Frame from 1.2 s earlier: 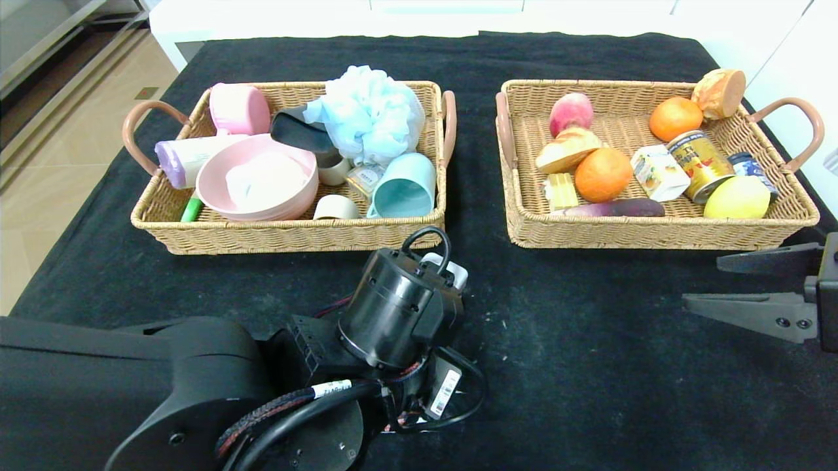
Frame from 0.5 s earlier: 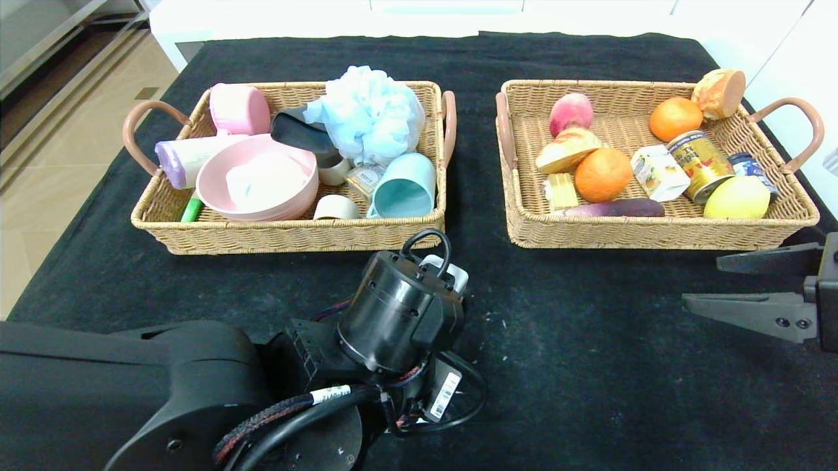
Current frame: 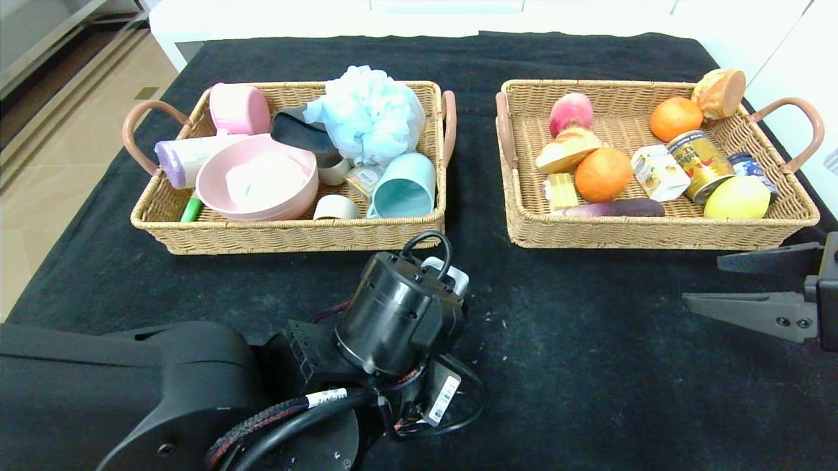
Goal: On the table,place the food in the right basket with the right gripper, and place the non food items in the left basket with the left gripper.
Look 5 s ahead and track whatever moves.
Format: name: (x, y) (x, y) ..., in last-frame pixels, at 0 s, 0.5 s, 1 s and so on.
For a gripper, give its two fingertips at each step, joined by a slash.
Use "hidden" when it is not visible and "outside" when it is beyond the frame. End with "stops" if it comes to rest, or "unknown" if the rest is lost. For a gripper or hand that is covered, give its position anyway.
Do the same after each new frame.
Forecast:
orange wrapped sausage: hidden hidden hidden (497, 136) (524, 112) (551, 103) (551, 99) (553, 131) (552, 161) (538, 164) (526, 167)
left gripper: (398, 358)/(419, 366) (428, 281)/(450, 289) (458, 204)/(481, 212) (488, 131)/(511, 139) (514, 111)/(537, 119) (539, 111)/(561, 119) (538, 112)/(560, 120) (540, 133)/(569, 142) (541, 145)/(579, 157) (540, 123)/(585, 142) (535, 99)/(588, 125)
right gripper: (682, 301)/(717, 262) (678, 298)/(713, 261) (673, 296)/(710, 260) (669, 293)/(706, 259) (669, 292)/(706, 258) (669, 292)/(706, 258) (661, 284)/(699, 253) (659, 283)/(696, 254) (659, 281)/(696, 253) (665, 270)/(703, 244) (671, 259)/(711, 236)

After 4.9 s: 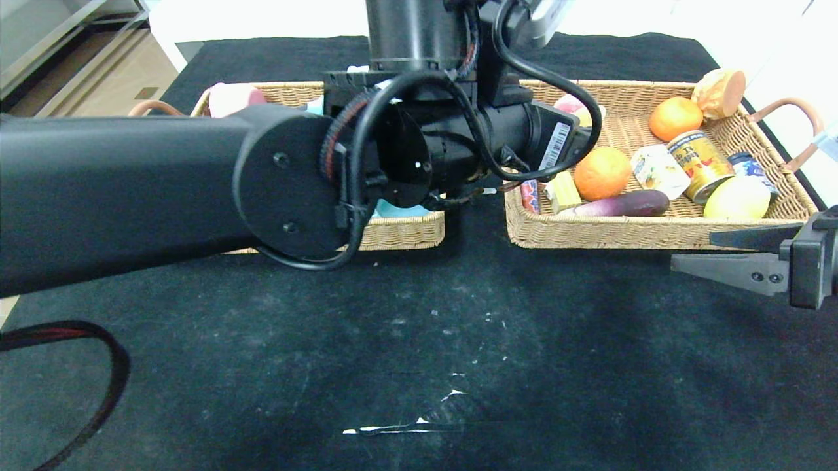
left gripper: (540, 105)/(591, 130) (478, 92)/(555, 123) (349, 163)/(437, 199) (195, 229)/(295, 270) (8, 263)/(119, 304) outside outside outside outside outside outside
right gripper: (670, 260)/(710, 237) (677, 257)/(717, 234) (689, 268)/(740, 246) (721, 280)/(776, 258) (799, 289)/(837, 267) outside outside outside outside outside outside

